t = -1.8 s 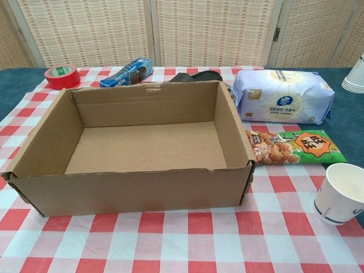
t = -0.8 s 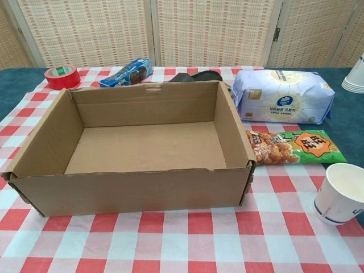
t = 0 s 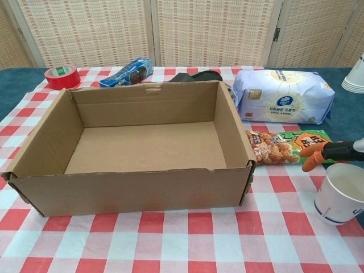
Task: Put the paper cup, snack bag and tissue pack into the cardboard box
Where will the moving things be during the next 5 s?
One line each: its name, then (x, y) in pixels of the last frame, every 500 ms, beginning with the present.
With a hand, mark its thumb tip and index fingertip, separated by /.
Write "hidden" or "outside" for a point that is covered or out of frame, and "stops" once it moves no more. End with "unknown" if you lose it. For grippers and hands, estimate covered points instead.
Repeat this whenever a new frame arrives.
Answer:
white paper cup: (341, 194) (343, 195) (341, 191) (343, 145) (268, 93) (184, 73) (146, 151) (127, 156) (122, 152) (126, 155) (134, 159)
robot hand with orange fingertips: (363, 200)/(301, 154) (359, 214)/(304, 164) (349, 212)/(315, 172) (348, 165)/(326, 134) (270, 111)/(252, 78) (190, 74)/(170, 34) (208, 90)/(171, 27) (314, 118)/(271, 61) (349, 159)/(307, 105) (321, 163)/(283, 112) (305, 164)/(270, 119)

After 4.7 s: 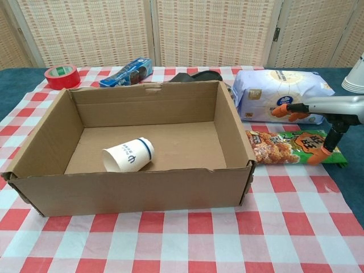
white paper cup: (129, 156) (138, 161) (135, 160) (127, 155) (125, 154) (131, 158) (136, 160) (130, 157) (92, 155) (90, 156) (98, 155)
green and orange snack bag: (292, 147) (292, 147) (299, 152) (310, 140) (312, 104) (252, 16) (166, 69) (175, 113) (169, 147) stops
robot hand with orange fingertips: (308, 163)/(272, 113) (302, 164)/(269, 123) (301, 166)/(280, 139) (300, 150)/(293, 125) (302, 114)/(301, 88) (238, 23)/(234, 0) (156, 86)/(152, 51) (172, 84)/(142, 18) (208, 75)/(175, 11) (270, 79)/(243, 26) (306, 90)/(284, 45)

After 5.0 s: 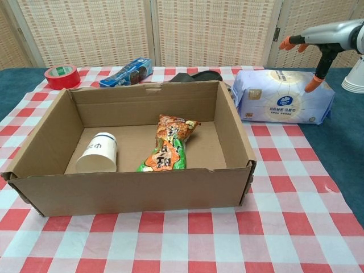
white paper cup: (98, 155) (120, 153) (119, 153) (119, 153) (119, 153) (119, 153) (119, 153) (117, 154) stops
lavender tissue pack: (283, 97) (283, 97) (283, 97) (281, 85) (247, 45) (190, 36) (159, 79) (160, 115) (165, 126) stops
robot hand with orange fingertips: (306, 90)/(284, 45) (296, 100)/(271, 60) (285, 111)/(266, 70) (278, 97)/(266, 61) (245, 57)/(232, 18) (194, 55)/(172, 0) (165, 100)/(137, 41) (164, 123)/(126, 65) (185, 87)/(145, 22) (307, 57)/(287, 2) outside

